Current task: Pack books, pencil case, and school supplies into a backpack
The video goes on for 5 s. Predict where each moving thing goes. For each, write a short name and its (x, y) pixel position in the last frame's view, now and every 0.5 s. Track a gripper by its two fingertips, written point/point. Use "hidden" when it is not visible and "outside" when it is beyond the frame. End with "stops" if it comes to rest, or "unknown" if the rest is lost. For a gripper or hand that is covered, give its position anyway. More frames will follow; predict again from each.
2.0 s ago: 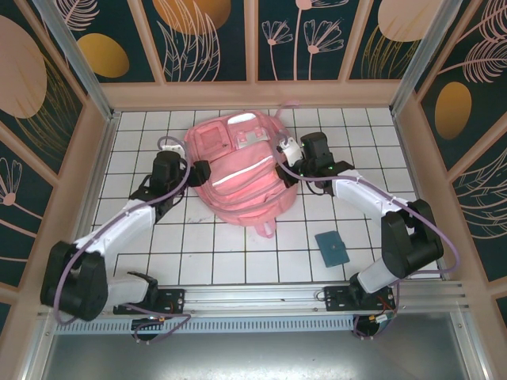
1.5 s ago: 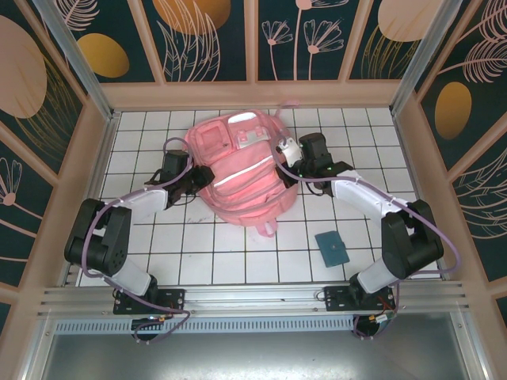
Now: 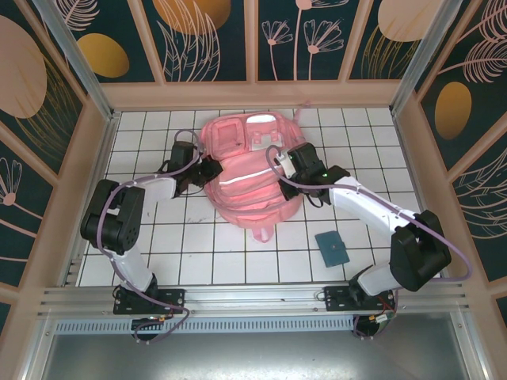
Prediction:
pink backpack: (253, 170) (245, 171) (239, 172) (236, 171) (235, 166) (236, 163) stops
robot's left gripper: (224, 166)/(225, 165) (221, 167)/(221, 167) (205, 164)/(205, 163) (203, 164)/(203, 163) (209, 162)/(209, 162) (212, 162)/(212, 161) (214, 168)/(219, 158) (214, 179)/(224, 171) (233, 194)/(241, 192) (233, 199)/(244, 198) (241, 197)/(242, 197)
robot's right gripper: (283, 181)/(283, 181) (285, 187)/(285, 187) (267, 186)/(267, 186) (247, 200)/(247, 199) (258, 177)/(258, 177) (231, 194)/(231, 194) (247, 182)/(261, 179) (274, 165)/(284, 170) (276, 166)/(276, 166) (273, 161)/(273, 161) (273, 161)/(273, 161)

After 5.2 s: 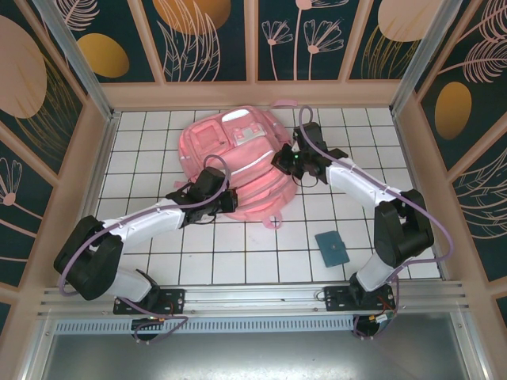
small teal notebook: (332, 249) (332, 249) (332, 249) (329, 245) (323, 237) (318, 230) (318, 229) (317, 228) (315, 222) (319, 216) (323, 198)
robot's left gripper: (238, 197)/(238, 197) (229, 199)/(230, 199) (203, 202)/(215, 196) (200, 180)/(218, 174) (197, 173)/(219, 166) (201, 173)/(224, 166) (212, 172)/(234, 167) (212, 169)/(235, 165) (214, 169)/(238, 165) (215, 169)/(241, 165) (217, 169)/(243, 165)
robot's right gripper: (273, 161)/(273, 161) (274, 159)/(274, 159) (276, 154)/(284, 159) (313, 189)/(331, 197) (314, 233)/(333, 243) (304, 201)/(321, 210) (322, 220)/(334, 228) (321, 232)/(329, 239) (327, 227)/(327, 227) (322, 223)/(331, 231) (325, 219)/(325, 219)

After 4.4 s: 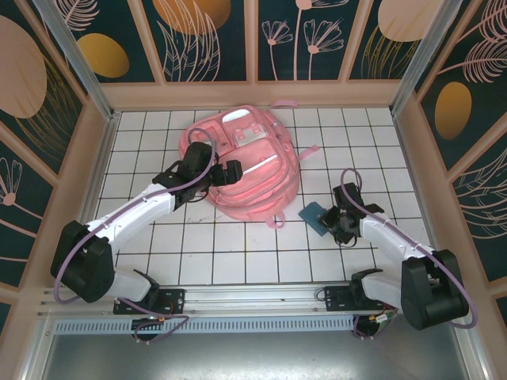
small teal notebook: (318, 219) (322, 201) (327, 184) (329, 167) (329, 169) (327, 165) (311, 159) (277, 169) (254, 165) (247, 161) hidden
robot's left gripper: (215, 170)/(240, 165) (217, 169)/(242, 165) (221, 167)/(246, 165) (246, 168)/(269, 177) (246, 169)/(264, 180) (244, 161)/(261, 172) (252, 165)/(255, 166) (247, 153)/(248, 154) (249, 150)/(250, 150) (247, 148)/(254, 150) (219, 152)/(241, 150)
robot's right gripper: (323, 222)/(332, 231) (324, 220)/(326, 222) (332, 195)/(332, 195) (335, 166)/(335, 166) (334, 166)/(334, 166) (333, 163)/(333, 163) (319, 157)/(319, 157) (289, 168)/(289, 168) (264, 164)/(264, 164) (258, 157)/(264, 162) (279, 163)/(288, 171)

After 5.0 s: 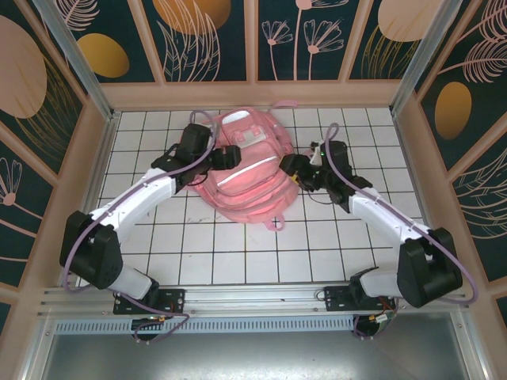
robot's left gripper: (218, 152)/(240, 150) (207, 176)/(222, 172) (219, 187)/(233, 190) (228, 190)/(237, 194) (236, 188)/(236, 189) (238, 195)/(239, 196) (253, 202)/(254, 202) (261, 192)/(273, 195) (229, 183)/(243, 179) (225, 184)/(239, 177) (230, 184)/(239, 178)
robot's right gripper: (278, 164)/(287, 171) (263, 168)/(271, 175) (270, 147)/(273, 149) (272, 145)/(275, 148) (272, 146)/(275, 148) (273, 151)/(274, 152) (273, 155)/(274, 157) (279, 160)/(287, 166) (266, 194)/(276, 192) (256, 201)/(264, 199) (259, 200)/(262, 199)

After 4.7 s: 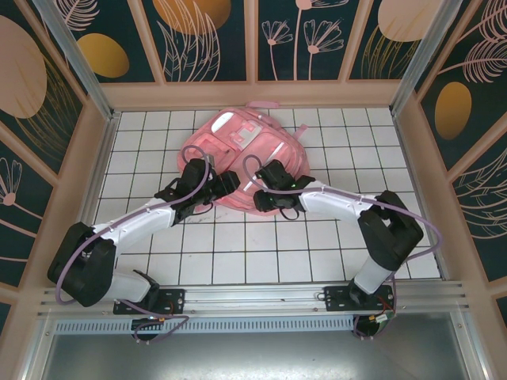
robot's left gripper: (225, 184)/(239, 176) (233, 184)/(241, 177) (234, 184)/(241, 174) (241, 179)/(242, 178) (240, 176)/(240, 176) (232, 172)/(233, 172) (218, 184)/(227, 175) (233, 187)/(240, 178) (239, 193)/(244, 183) (243, 188)/(244, 187) (227, 192)/(227, 191)
robot's right gripper: (257, 201)/(264, 198) (260, 200)/(260, 200) (260, 196)/(260, 196) (267, 191)/(267, 191) (286, 169)/(286, 169) (270, 193)/(270, 193) (273, 191)/(284, 187) (273, 191)/(279, 189) (276, 191)/(276, 191) (283, 184)/(283, 184) (289, 168)/(289, 168)

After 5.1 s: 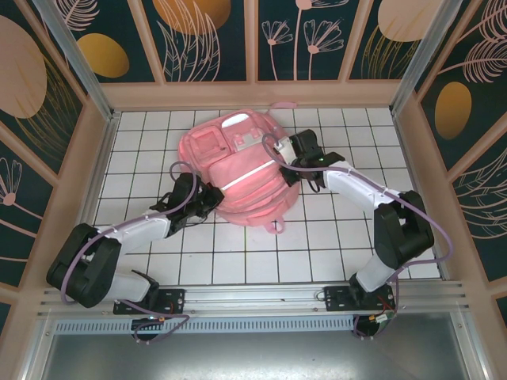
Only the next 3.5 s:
robot's left gripper: (224, 193)/(225, 192) (221, 194)/(221, 193) (205, 191)/(223, 185) (142, 168)/(168, 153) (120, 189)/(146, 174) (131, 175)/(160, 167) (133, 177)/(161, 169) (131, 175)/(158, 166)
robot's right gripper: (286, 166)/(286, 166) (278, 158)/(278, 158) (278, 148)/(290, 140) (342, 133)/(373, 136) (359, 170)/(386, 180) (348, 171)/(376, 177) stops

